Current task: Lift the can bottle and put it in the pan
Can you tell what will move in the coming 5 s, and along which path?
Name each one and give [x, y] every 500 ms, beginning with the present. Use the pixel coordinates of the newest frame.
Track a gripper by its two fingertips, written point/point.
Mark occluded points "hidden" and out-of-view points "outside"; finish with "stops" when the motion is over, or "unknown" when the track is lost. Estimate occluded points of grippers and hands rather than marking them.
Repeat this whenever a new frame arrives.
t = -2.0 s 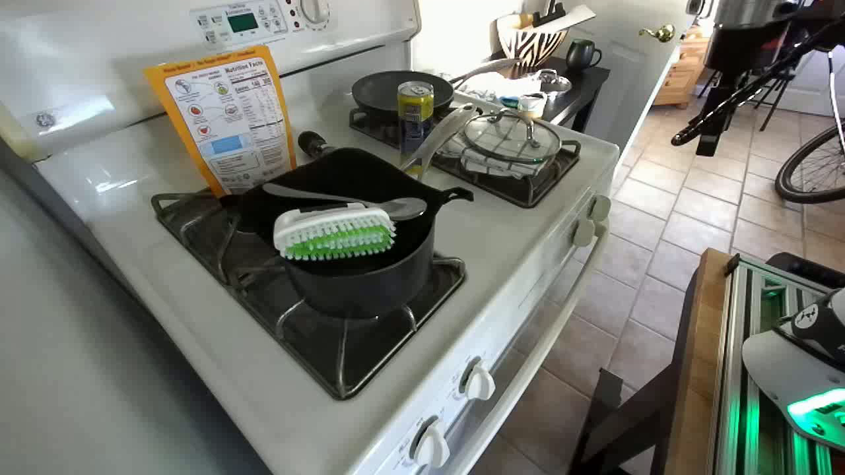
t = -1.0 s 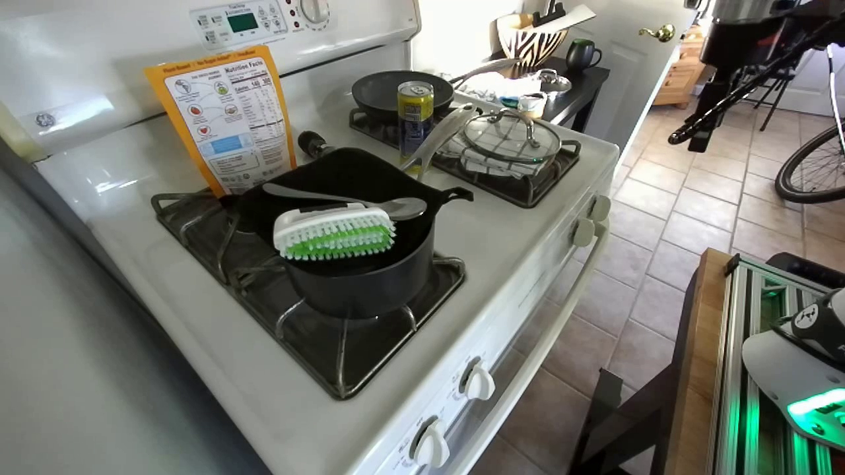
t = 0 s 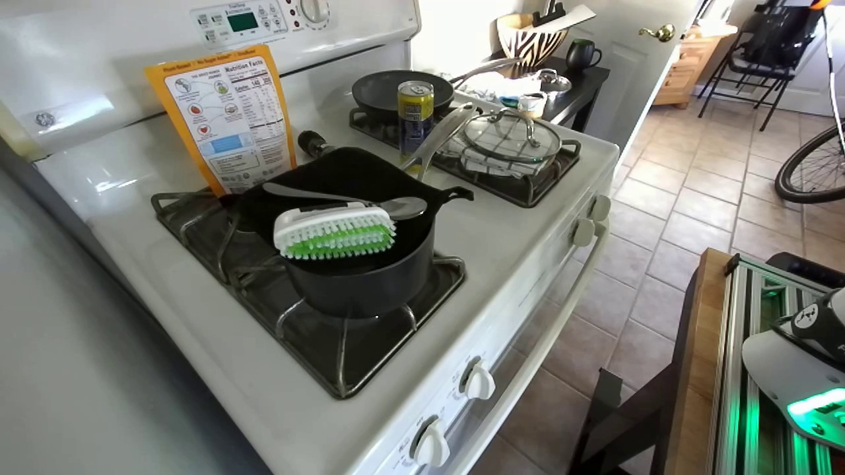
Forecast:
yellow and blue can: [415, 129] [415, 129] [415, 129] [415, 129] [415, 129] [415, 129] [415, 129] [415, 129] [414, 128] [407, 109] [388, 43]
gripper: outside outside [482, 14]/[461, 30] [429, 47]/[411, 68] [428, 53]/[412, 76] [426, 66]/[411, 89] [421, 75]/[407, 96] [421, 85]/[410, 103] [417, 93]/[407, 108] [408, 76]/[398, 91] outside

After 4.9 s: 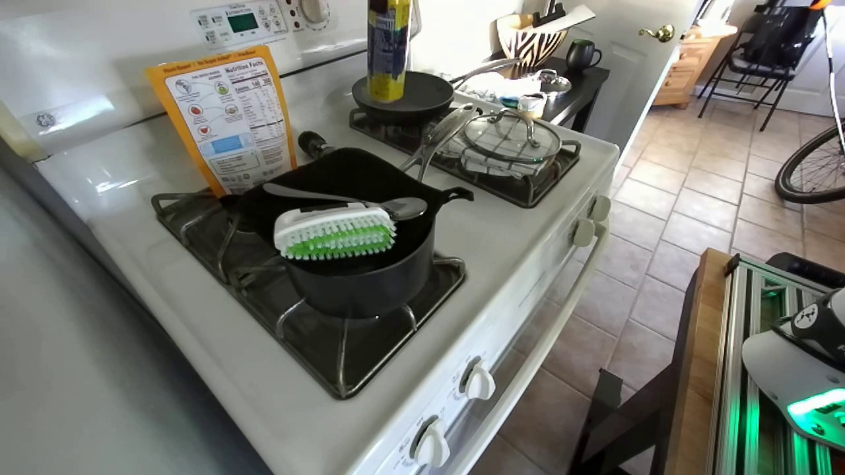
yellow and blue can: [387, 47] [398, 13] [406, 8] [410, 27] [413, 43] [413, 56] [413, 62] [413, 67] stops
gripper: outside/[379, 8] outside outside outside [423, 13]/[402, 19] [422, 25]/[402, 31] [422, 29]/[402, 36] [420, 37]/[401, 44] [421, 38]/[402, 46] [423, 35]/[400, 44] [422, 13]/[391, 24]

